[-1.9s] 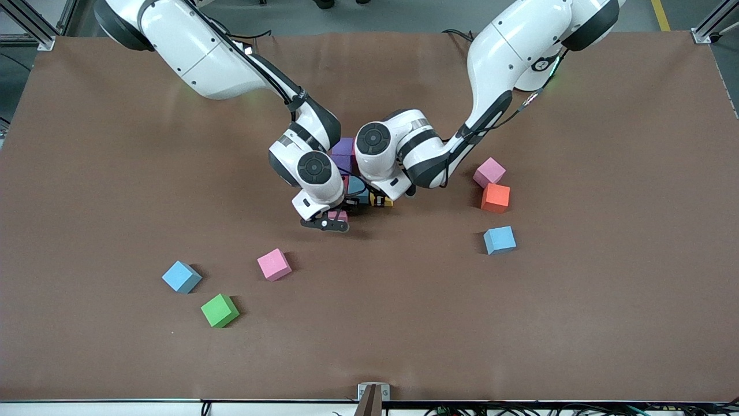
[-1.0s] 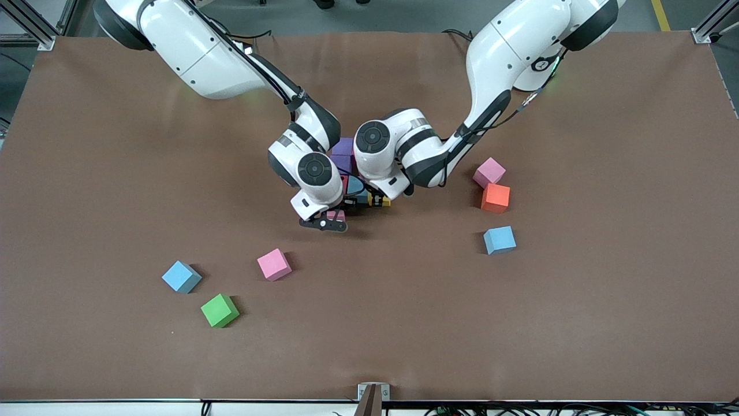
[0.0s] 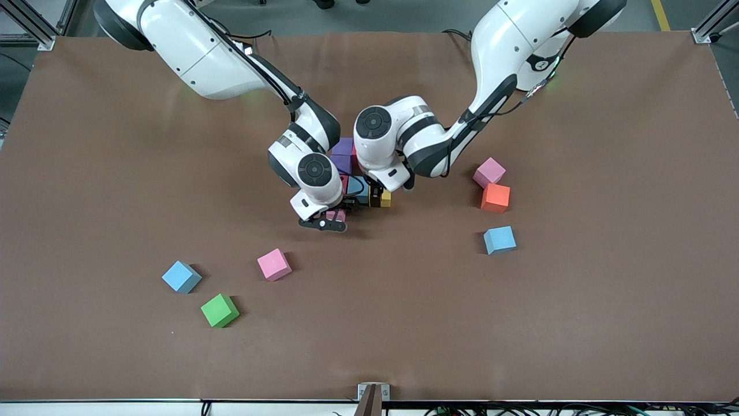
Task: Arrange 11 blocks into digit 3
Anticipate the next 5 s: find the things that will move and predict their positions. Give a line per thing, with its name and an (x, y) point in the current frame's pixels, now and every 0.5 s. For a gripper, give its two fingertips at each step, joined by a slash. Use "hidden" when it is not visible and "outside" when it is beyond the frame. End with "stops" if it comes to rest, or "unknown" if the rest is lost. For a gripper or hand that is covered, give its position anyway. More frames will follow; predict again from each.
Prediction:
robot's left gripper: (377, 202)/(379, 173) (399, 210)/(406, 181) (448, 237)/(462, 208) (484, 254)/(505, 228) (498, 255)/(524, 236) (495, 249)/(523, 235) (493, 247)/(523, 238) (489, 244)/(518, 235) (485, 245)/(514, 236) (483, 246)/(512, 238) (487, 244)/(507, 238)
robot's right gripper: (321, 206)/(348, 209) (321, 208)/(350, 212) (319, 216)/(349, 217) (291, 227)/(323, 231) (234, 246)/(266, 257) (229, 249)/(255, 267) (241, 254)/(263, 276) (252, 254)/(271, 277) (261, 253)/(279, 276) stops

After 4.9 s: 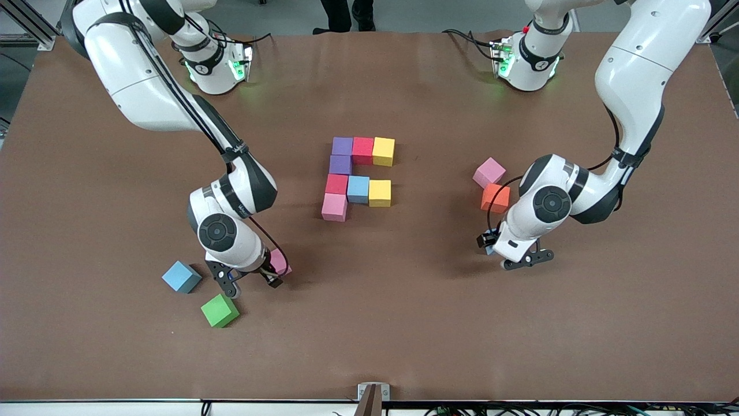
pink block: (275, 265) (277, 263) (290, 258) (313, 249) (326, 241) (329, 239) stops
blue block: (499, 240) (496, 244) (490, 252) stops
robot's left gripper: (485, 244)/(510, 238) (488, 246)/(505, 239) (483, 258)/(497, 245) stops
robot's right gripper: (261, 257)/(276, 279) (265, 261)/(275, 276) (283, 257)/(296, 265) (303, 250)/(320, 250) (319, 243)/(335, 241) (319, 242)/(335, 241) (319, 241)/(335, 241) (320, 240)/(336, 240) stops

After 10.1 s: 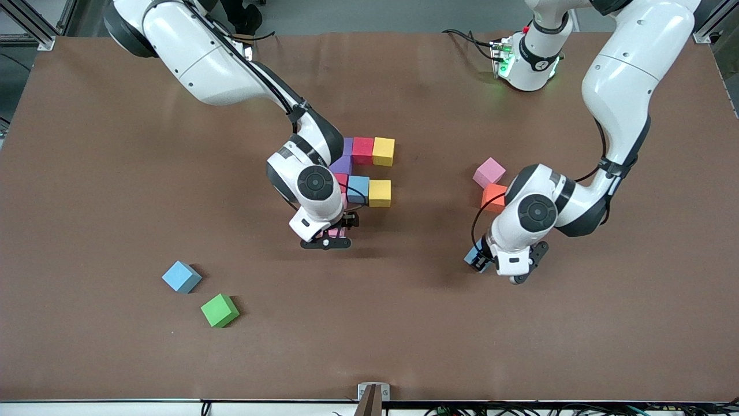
blue block: (479, 257) (458, 254) (444, 251) (426, 249) (406, 247) (392, 244) stops
robot's left gripper: (475, 263)/(487, 248) (456, 263)/(461, 245) (440, 259)/(443, 240) (427, 258)/(427, 239) (403, 256)/(403, 237) (389, 252)/(389, 233) stops

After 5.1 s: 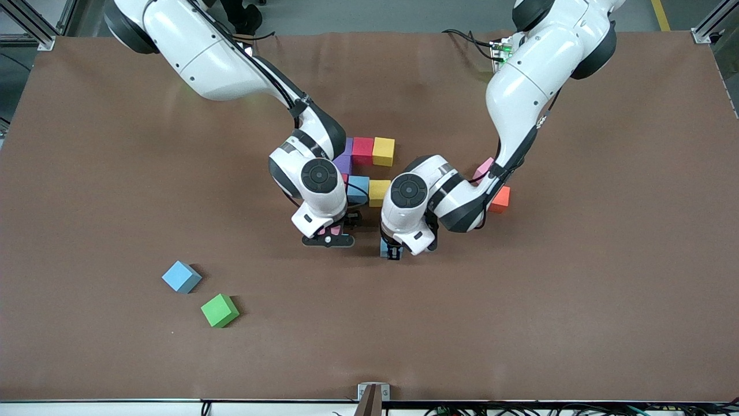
blue block: (391, 244) (391, 244) (385, 242) (369, 235) (361, 232) (356, 231) stops
robot's left gripper: (391, 253)/(392, 235) (391, 254)/(392, 235) (385, 251)/(386, 233) (368, 243)/(369, 225) (360, 240)/(360, 223) (355, 239)/(356, 222) (354, 240)/(355, 222) (356, 246)/(356, 218) (359, 247)/(360, 218) (370, 243)/(373, 214) (412, 229)/(427, 202)
robot's right gripper: (320, 226)/(350, 227) (313, 226)/(344, 225) (276, 235)/(310, 233) (205, 254)/(240, 260) (184, 256)/(218, 263) (184, 255)/(218, 262) (179, 255)/(212, 263) (165, 250)/(199, 257) stops

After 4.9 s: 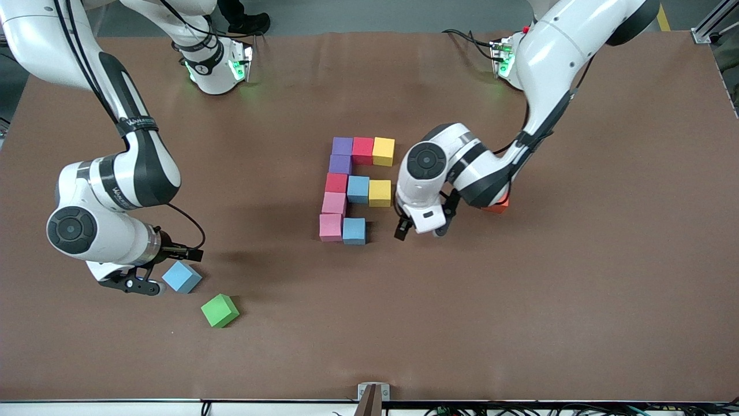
orange block: (495, 198) hidden (495, 198) (495, 198) (495, 198) (495, 199) (491, 201) (475, 210) (433, 232) (403, 230) (388, 231)
robot's left gripper: (404, 232)/(417, 204) (446, 210)/(473, 192) (478, 197)/(510, 190) (482, 194)/(514, 197) (484, 195)/(515, 199) (481, 198)/(511, 201) (486, 201)/(506, 202) (471, 215)/(488, 210) (432, 240)/(443, 227) (404, 240)/(407, 223) (392, 240)/(391, 223)
robot's right gripper: (162, 249)/(196, 256) (163, 248)/(197, 255) (163, 248)/(197, 254) (163, 248)/(198, 255) (164, 248)/(198, 255) (164, 248)/(198, 254) (138, 237)/(175, 242) (100, 211)/(140, 217) (47, 204)/(91, 206) (42, 205)/(87, 206) (51, 202)/(97, 201)

